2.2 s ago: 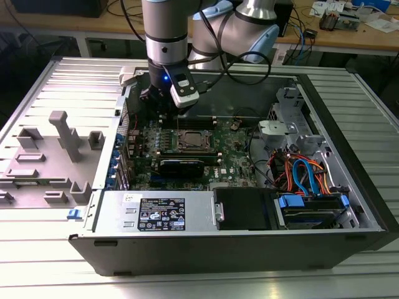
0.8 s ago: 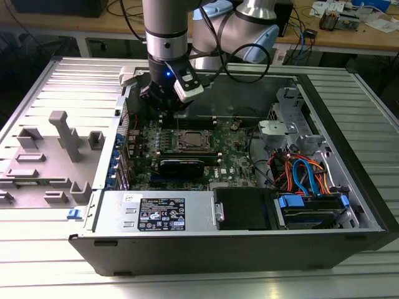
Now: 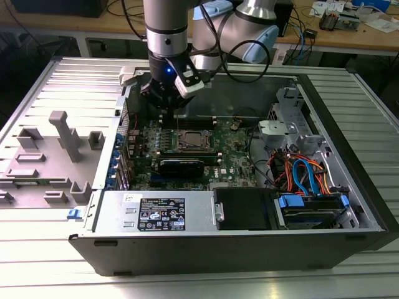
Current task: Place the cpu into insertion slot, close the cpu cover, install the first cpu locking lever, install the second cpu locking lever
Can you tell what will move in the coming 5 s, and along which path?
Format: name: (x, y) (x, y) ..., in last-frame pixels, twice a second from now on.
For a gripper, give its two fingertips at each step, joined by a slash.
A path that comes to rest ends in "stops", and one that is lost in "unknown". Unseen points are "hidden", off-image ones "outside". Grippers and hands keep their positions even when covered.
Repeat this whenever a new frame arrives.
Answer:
metal cpu locking lever: (178, 123) (178, 123) (178, 123) (178, 123) (181, 123) (186, 124) (190, 124) stops
gripper: (171, 120)/(171, 120) (171, 119)/(171, 119) (171, 119)/(171, 119) (171, 118)/(171, 118) (175, 118)/(174, 118) (180, 118)/(180, 118) (182, 118)/(181, 118) stops

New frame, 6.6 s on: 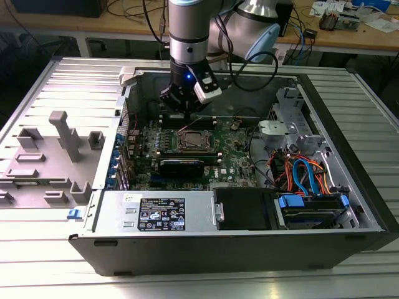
gripper: (187, 122)/(187, 122) (187, 123)/(187, 123) (187, 122)/(187, 122) (189, 122)/(188, 122) (190, 122)/(190, 122) (190, 123)/(190, 123) (191, 123)/(190, 123) (191, 124)/(191, 124) (193, 124)/(193, 124) stops

